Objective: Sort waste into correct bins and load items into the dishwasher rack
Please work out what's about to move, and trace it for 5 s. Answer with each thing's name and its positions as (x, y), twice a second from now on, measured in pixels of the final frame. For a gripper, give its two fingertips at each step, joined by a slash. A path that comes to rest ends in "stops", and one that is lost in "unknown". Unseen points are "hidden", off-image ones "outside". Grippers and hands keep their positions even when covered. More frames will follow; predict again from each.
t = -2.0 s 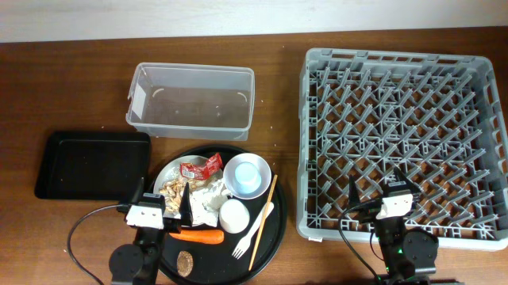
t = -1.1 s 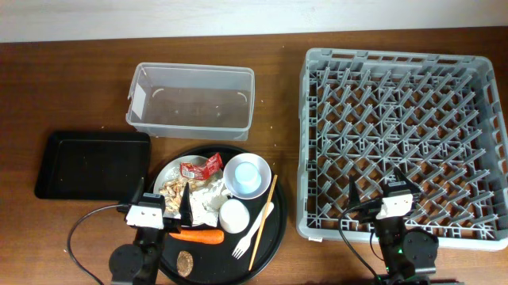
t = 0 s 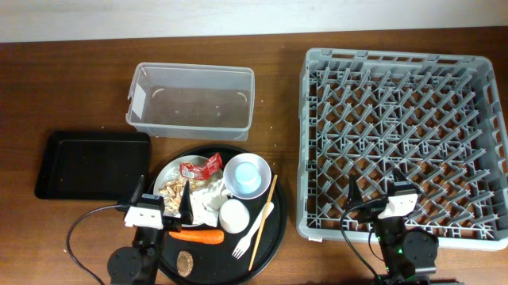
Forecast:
red wrapper: (202, 168) (202, 168) (202, 168) (202, 168) (200, 170) (198, 152) (196, 106) (195, 93) (186, 99) stops
robot's left gripper: (144, 176)/(187, 182) (144, 180)/(186, 184) (145, 166)/(188, 168) (164, 163)/(200, 163) (178, 167)/(201, 166) (189, 169)/(189, 169) (182, 96)/(182, 96) (178, 83)/(206, 85) (166, 176)/(204, 174) (181, 199)/(208, 197) (196, 194)/(199, 193)
robot's right gripper: (352, 175)/(393, 170) (358, 179)/(401, 175) (350, 179)/(391, 177) (347, 180)/(386, 179) stops

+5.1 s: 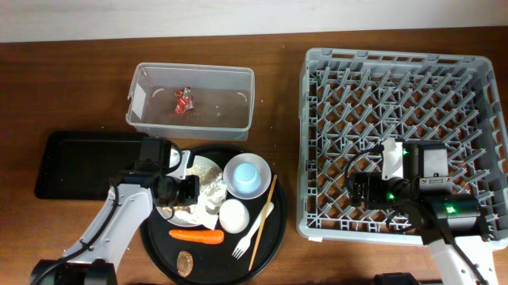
large crumpled white napkin: (204, 203) (200, 176) (203, 152) (206, 128) (207, 113) stops
small crumpled white napkin: (215, 192) (215, 192) (215, 192) (215, 192) (215, 192) (215, 192) (214, 192) (208, 145) (201, 86) (201, 99) (201, 111)
robot's left gripper: (198, 194)/(198, 194) (192, 169)/(192, 169) (184, 83)/(185, 83) (174, 146)/(210, 143) (185, 197)/(212, 189) (199, 196)/(221, 193) (203, 197)/(213, 195) (206, 176)/(206, 176) (192, 93)/(192, 93) (139, 146)/(178, 134) (109, 184)/(148, 164)
robot's right gripper: (347, 183)/(387, 182) (347, 183)/(387, 182) (347, 183)/(387, 182) (347, 183)/(387, 182) (347, 183)/(387, 182) (347, 184)/(387, 184) (347, 184)/(387, 184) (347, 184)/(387, 184) (346, 185)/(385, 184) (337, 180)/(373, 179) (267, 171)/(302, 154)

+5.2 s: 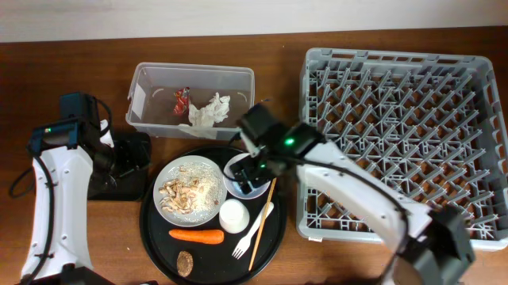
light blue cup: (247, 177) (248, 178) (248, 179) (274, 165) (397, 146) (491, 190) (482, 199) hidden hidden (484, 201) (484, 201)
white cup: (234, 216) (234, 216) (234, 216) (234, 216) (234, 216) (234, 216) (234, 216) (234, 216) (234, 216) (236, 217) (295, 172)
robot's right gripper: (241, 178)/(274, 160) (233, 180)/(262, 165) (237, 178)/(259, 168) (242, 161)/(263, 153) (444, 127)/(468, 141) (503, 178)/outside (480, 172)/(503, 204) (348, 144)/(381, 145) (233, 210)/(259, 187) (226, 217)/(242, 203) (247, 166)/(267, 155)

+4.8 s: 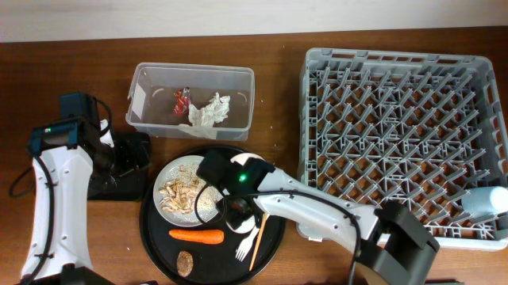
white cup: (240, 218) (359, 120) (476, 138) (482, 148) (479, 156) stops
pink bowl: (247, 175) (240, 166) (244, 170) stops
robot's right gripper: (231, 216)/(247, 203) (346, 112)/(370, 113) (489, 125)/outside (488, 138)/(506, 152) (474, 132)/(501, 153) (324, 131)/(348, 126) (258, 167)/(278, 154) (257, 167)/(270, 159) (262, 164)/(267, 161) (272, 141)/(274, 140) (262, 161)/(275, 158)

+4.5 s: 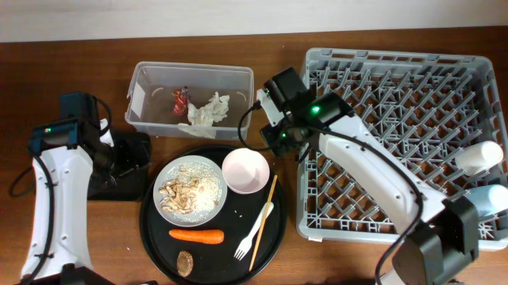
pink bowl: (245, 171) (247, 170) (248, 169) (281, 157) (437, 105) (487, 93) (471, 98) (470, 98) (465, 99) (453, 100) (449, 98)
robot's right gripper: (272, 140)/(275, 139) (262, 163)/(275, 160) (267, 172)/(268, 172) (281, 143)/(281, 143) (467, 85)/(468, 85) (495, 105)/(496, 105) (478, 108)/(479, 108) (477, 103)/(478, 103) (473, 108)/(473, 108) (437, 105)/(451, 107) (429, 105)/(452, 109)

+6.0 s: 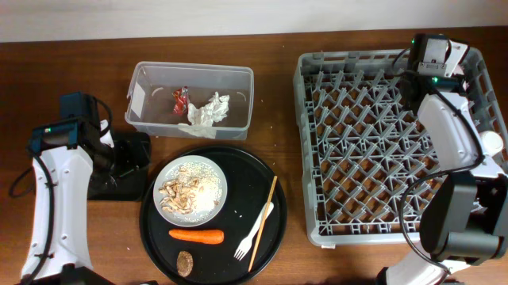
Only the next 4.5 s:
pink bowl: (452, 89) (445, 94) (438, 99) (432, 104) (432, 104) (432, 104) (431, 103) (429, 100) (429, 100) hidden
robot's left gripper: (109, 185)/(148, 164) (109, 185)/(148, 165) (109, 185)/(148, 165) (109, 185)/(148, 165) (109, 185)/(148, 165) (110, 185)/(149, 164) (111, 185)/(149, 164) (111, 184)/(149, 163) (196, 171)/(236, 174) (227, 190)/(263, 191)
robot's right gripper: (437, 81)/(457, 87) (409, 121)/(433, 124) (392, 100)/(412, 101) (401, 101)/(417, 102) (392, 97)/(411, 99) (387, 94)/(407, 96) (406, 107)/(430, 112) (302, 155)/(326, 151) (358, 149)/(390, 158) (362, 150)/(394, 158)

